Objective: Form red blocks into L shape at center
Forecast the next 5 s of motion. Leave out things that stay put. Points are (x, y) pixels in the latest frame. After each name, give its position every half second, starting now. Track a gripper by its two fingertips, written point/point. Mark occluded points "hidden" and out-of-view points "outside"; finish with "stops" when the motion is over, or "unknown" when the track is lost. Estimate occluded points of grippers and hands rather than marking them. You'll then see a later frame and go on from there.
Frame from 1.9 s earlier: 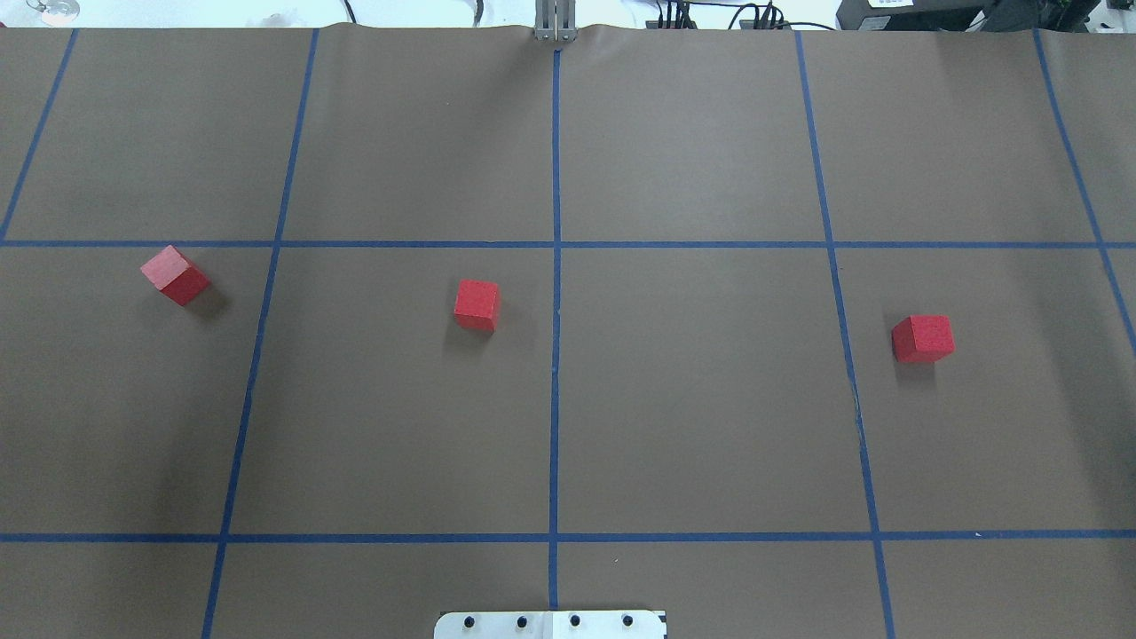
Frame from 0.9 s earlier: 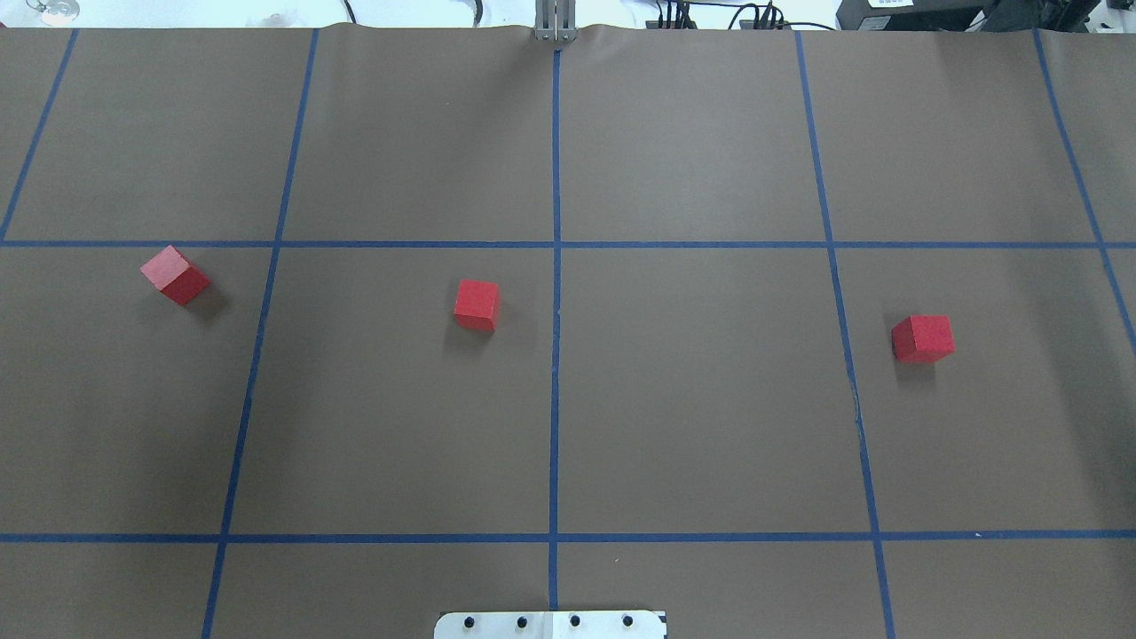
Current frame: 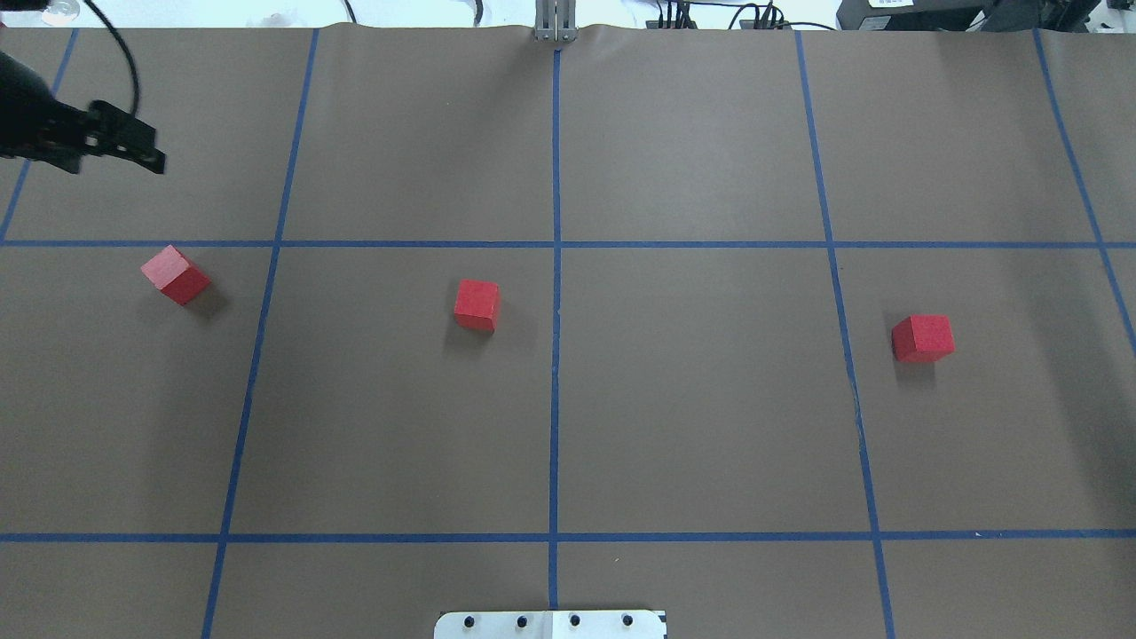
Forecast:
red cube: (476, 305) (476, 305) (476, 305) (476, 305) (476, 305) (476, 305) (493, 299) (521, 288) hidden hidden hidden
robot's left gripper: (112, 174)/(190, 175) (361, 252)/(433, 254) (425, 273)/(490, 277) (436, 287)/(499, 292) (443, 296)/(505, 301) (449, 304)/(505, 309) (468, 304)/(504, 306) (515, 284)/(553, 285) (538, 271)/(574, 272) stops

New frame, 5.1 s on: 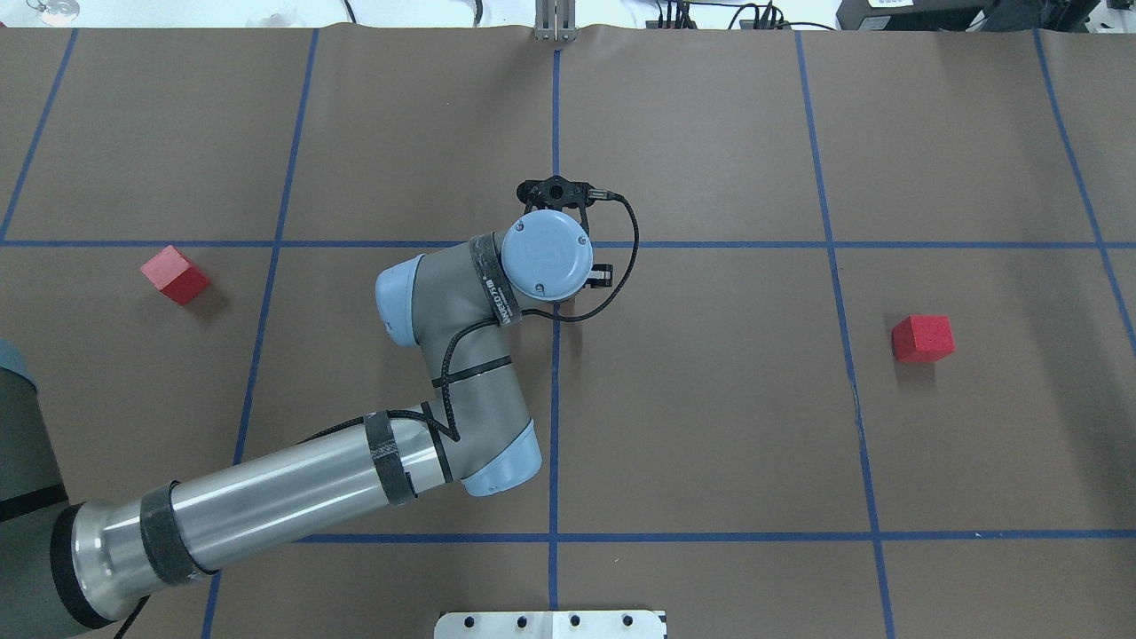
red cube: (921, 339) (921, 339) (921, 339) (921, 339) (921, 339) (921, 339) (921, 339) (921, 339) (921, 339) (918, 331) (912, 307)
robot's left gripper: (540, 278)/(576, 280) (533, 283)/(591, 285) (529, 238)/(595, 238) (388, 194)/(458, 190) (216, 153)/(289, 154) (181, 139)/(255, 141) (180, 140)/(253, 142) (182, 143)/(255, 145) (182, 145)/(255, 147) (179, 148)/(252, 150) (163, 161)/(236, 164)
robot's right gripper: outside outside outside (1062, 257)/(1121, 253) (939, 307)/(1002, 302) (915, 329)/(976, 323) (911, 342)/(972, 337) (901, 356)/(961, 349) (897, 353)/(939, 348) (904, 343)/(942, 339) (894, 306)/(929, 302)

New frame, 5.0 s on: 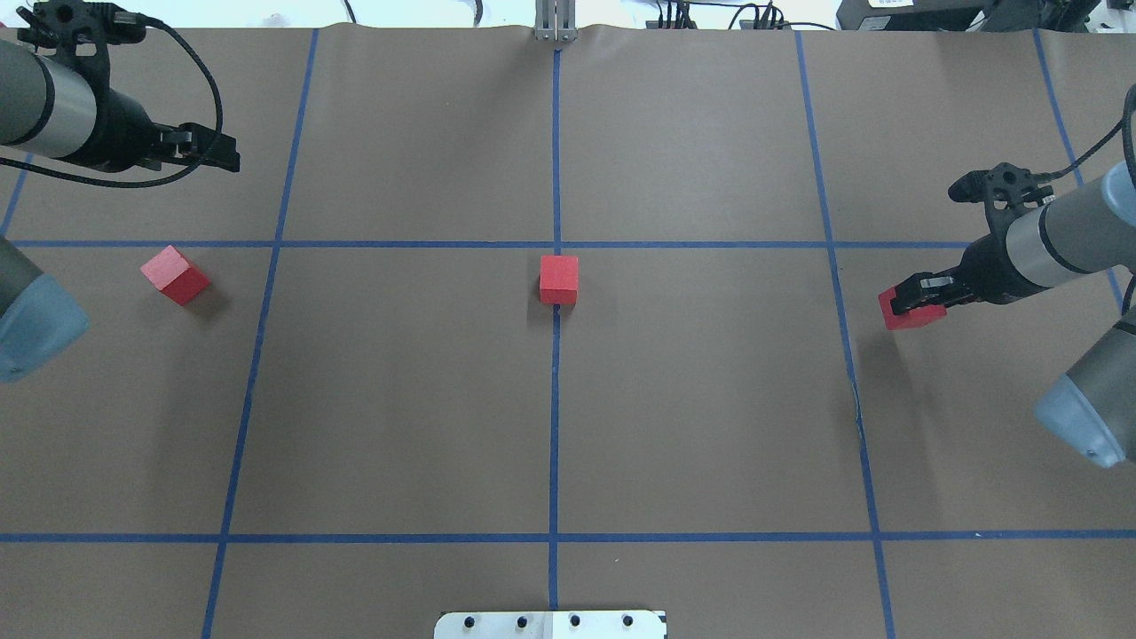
red cube: (912, 307) (812, 305) (598, 386) (525, 382) hidden hidden hidden hidden hidden (563, 305) (563, 305)
robot's left gripper: (163, 161)/(236, 164) (113, 179)/(184, 179) (6, 181)/(77, 184) outside/(55, 197) outside/(62, 192) stops
robot's right gripper: (894, 306)/(929, 302) (771, 305)/(806, 298) (572, 393)/(615, 385) (499, 376)/(541, 372) (516, 337)/(556, 338) (527, 310)/(565, 314) (533, 304)/(571, 308) (537, 305)/(574, 308) (538, 305)/(575, 308) (540, 306)/(577, 309) (537, 305)/(589, 308)

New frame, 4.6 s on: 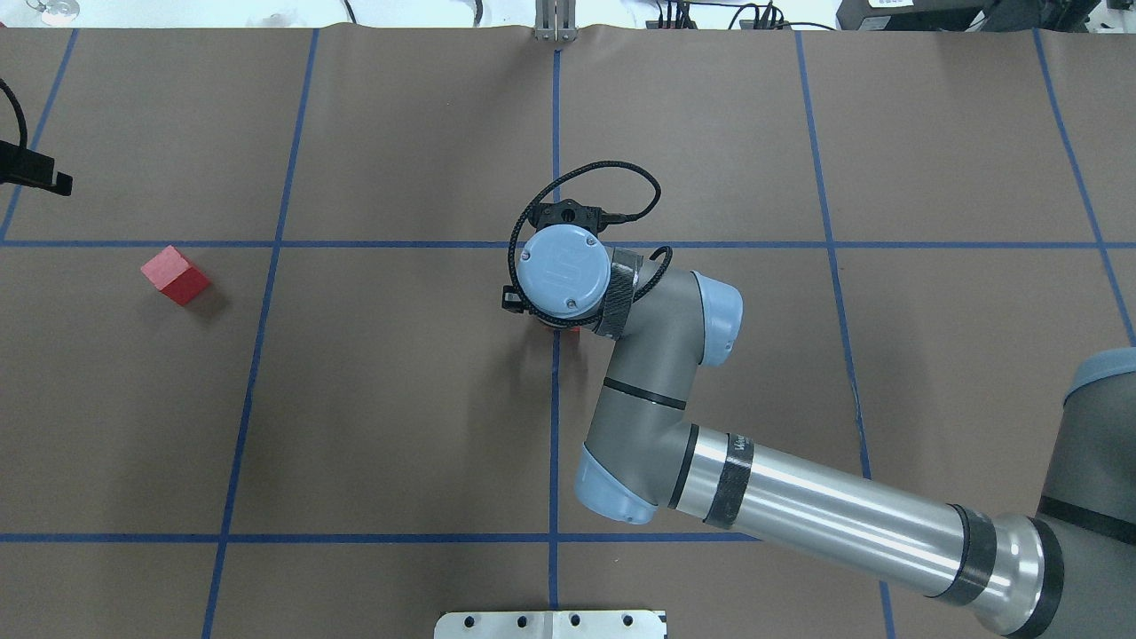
red cube: (174, 275) (174, 275) (174, 275) (174, 275) (174, 275) (174, 275) (174, 275) (174, 275) (174, 276) (175, 276) (183, 240)
robot's left gripper: outside/(68, 187) outside/(68, 187) outside/(68, 188) (31, 217)/(103, 200) (103, 268)/(168, 237) (128, 268)/(187, 232) (134, 267)/(192, 232) (133, 272)/(191, 237) (137, 279)/(194, 245) (147, 281)/(192, 254) (162, 243)/(196, 222)
robot's right gripper: (541, 307)/(579, 309) (537, 303)/(590, 307) (529, 277)/(594, 282) (542, 226)/(611, 234) (590, 181)/(662, 188) (601, 172)/(674, 178) (606, 170)/(678, 177) (609, 170)/(681, 177) (612, 171)/(684, 177) (619, 175)/(690, 181) (622, 177)/(693, 183)

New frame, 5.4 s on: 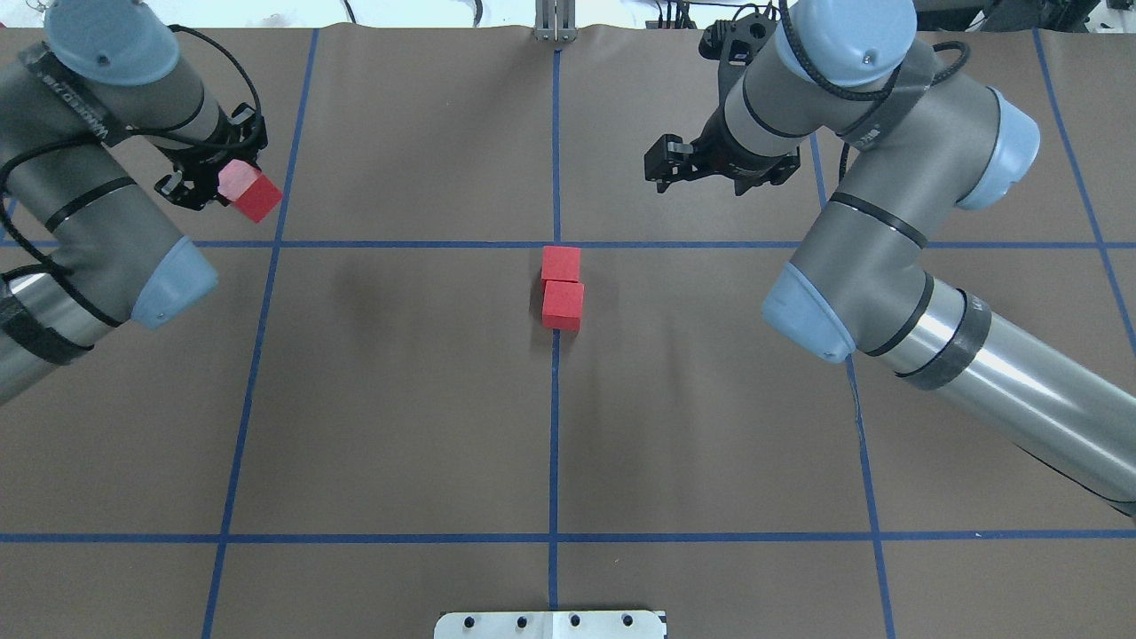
red cube: (249, 190) (381, 200) (463, 210) (494, 233) (497, 240) hidden hidden hidden hidden hidden hidden
robot's left gripper: (223, 200)/(252, 173) (359, 216)/(375, 183) (455, 234)/(463, 202) (477, 260)/(481, 228) (482, 262)/(485, 229) (486, 268)/(488, 234) (494, 273)/(496, 239) (498, 279)/(501, 245) (500, 281)/(503, 247) stops
robot's right gripper: (662, 186)/(733, 188) (722, 220)/(791, 218) (742, 234)/(814, 232) (738, 236)/(811, 233) stops

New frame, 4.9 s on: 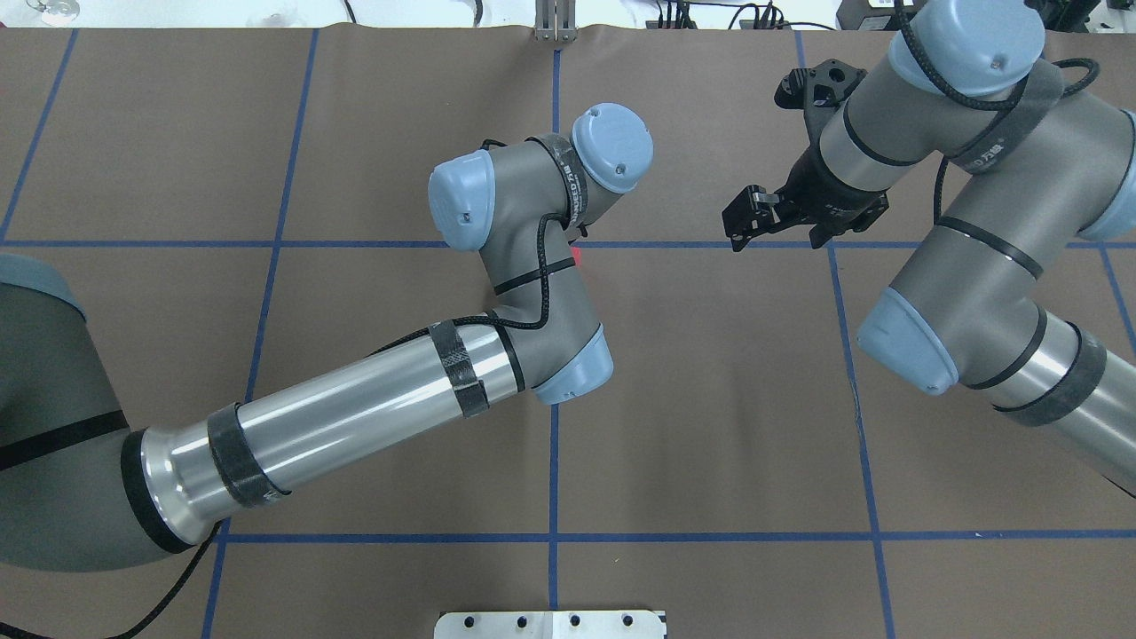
robot's left gripper: (503, 286)/(506, 252) (504, 286)/(508, 252) (506, 288)/(510, 254) (506, 289)/(510, 255) (508, 288)/(512, 254) (509, 284)/(513, 250) (509, 284)/(513, 249) (509, 291)/(516, 242) (507, 293)/(517, 235) (489, 274)/(499, 218) (481, 250)/(484, 238)

